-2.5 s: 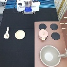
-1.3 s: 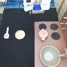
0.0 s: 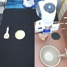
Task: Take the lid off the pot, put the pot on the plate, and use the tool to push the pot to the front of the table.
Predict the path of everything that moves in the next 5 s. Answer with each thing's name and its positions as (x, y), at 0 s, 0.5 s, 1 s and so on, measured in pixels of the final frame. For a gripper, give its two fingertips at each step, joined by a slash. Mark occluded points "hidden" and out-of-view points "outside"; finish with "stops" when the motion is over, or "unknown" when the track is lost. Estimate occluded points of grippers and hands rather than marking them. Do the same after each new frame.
pink pot lid: (43, 34) (43, 34) (43, 34) (43, 34) (43, 33) (43, 32) (43, 26) (41, 25) (41, 25) (42, 25) (43, 26)
gripper: (42, 33)/(50, 32) (40, 35)/(48, 34) (40, 34)/(47, 33) (41, 34)/(46, 33) (43, 34)/(44, 34) (43, 32)/(44, 32) (43, 26)/(43, 26) (40, 23)/(41, 23) (40, 23)/(41, 23) (43, 24)/(43, 24) (42, 26)/(43, 26)

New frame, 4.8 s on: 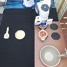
pink pot with food: (43, 35) (43, 35) (43, 35) (43, 35) (43, 35) (43, 35) (43, 35) (43, 35) (43, 35) (42, 35) (42, 34)
gripper: (42, 25)/(43, 25) (43, 25)/(45, 25) (42, 21)/(48, 20) (40, 22)/(47, 22) (38, 25)/(46, 24) (36, 31)/(44, 31) (36, 32)/(43, 33) (35, 33)/(42, 33) (35, 34)/(41, 34) (38, 34)/(39, 34) (38, 34)/(39, 34)

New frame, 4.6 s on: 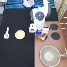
pink pot with food: (42, 35) (41, 34) (41, 33) (36, 31) (30, 29) (24, 28) (18, 29) (16, 30) (16, 32) (18, 34) (18, 34)
gripper: (38, 34)/(39, 34) (38, 34)/(39, 34) (35, 32)/(36, 32) (30, 29)/(32, 30) (25, 28)/(26, 28) (18, 27)/(20, 27) (13, 27)/(14, 27) (10, 29)/(11, 29) (12, 32)/(13, 32) (13, 32)/(14, 32) (14, 32)/(15, 32)

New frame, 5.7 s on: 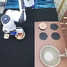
cream slotted spatula: (7, 33) (7, 33) (7, 33) (7, 33) (7, 33) (7, 33) (7, 33) (7, 33) (7, 33) (6, 32) (6, 30)
gripper: (15, 33)/(16, 33) (14, 33)/(17, 33) (7, 29)/(15, 29) outside/(8, 26) outside/(6, 27) (2, 30)/(9, 30) (3, 30)/(10, 30) (4, 30)/(9, 30) (6, 31)/(8, 31) (6, 31)/(8, 31) (6, 27)/(8, 27)

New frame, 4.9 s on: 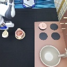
pink pot with food: (20, 33) (20, 33) (20, 33) (20, 33) (20, 33) (20, 33) (20, 37) (20, 42) stops
cream round plate: (20, 35) (20, 35) (20, 35) (20, 35) (20, 35) (20, 35) (20, 38) (21, 43) (21, 43) stops
cream slotted spatula: (6, 32) (6, 25) (10, 19) (16, 19) (19, 20) (19, 23) (19, 28) (19, 32) (19, 29) (19, 28) (20, 30)
gripper: (6, 28)/(8, 28) (7, 22)/(8, 21) (10, 16)/(12, 16) (16, 16)/(18, 16) (19, 17)/(20, 17) (19, 20)/(20, 20) (18, 26)/(20, 26) (19, 30)/(20, 30) (19, 27)/(20, 27) (19, 24)/(21, 24) (20, 27)/(21, 27)

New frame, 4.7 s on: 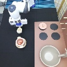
pink pot with food: (20, 42) (20, 44) (21, 45) (21, 46) (21, 46) (21, 46) (21, 46) (20, 48) (19, 52) (19, 57) (18, 59)
cream round plate: (21, 43) (21, 45) (21, 46) (21, 47) (21, 47) (21, 47) (21, 47) (21, 49) (20, 53) (19, 57) (19, 59)
cream slotted spatula: (19, 28) (20, 31) (20, 35) (20, 36) (19, 35) (21, 33) (23, 34) (23, 37) (22, 41) (21, 45) (21, 47)
gripper: (19, 26)/(21, 25) (20, 29)/(21, 29) (20, 33)/(21, 33) (20, 35)/(22, 35) (19, 32)/(21, 32) (20, 30)/(22, 30) (22, 30)/(24, 30) (23, 35)/(24, 34) (22, 39)/(23, 39) (21, 42)/(22, 42) (20, 44)/(22, 44)

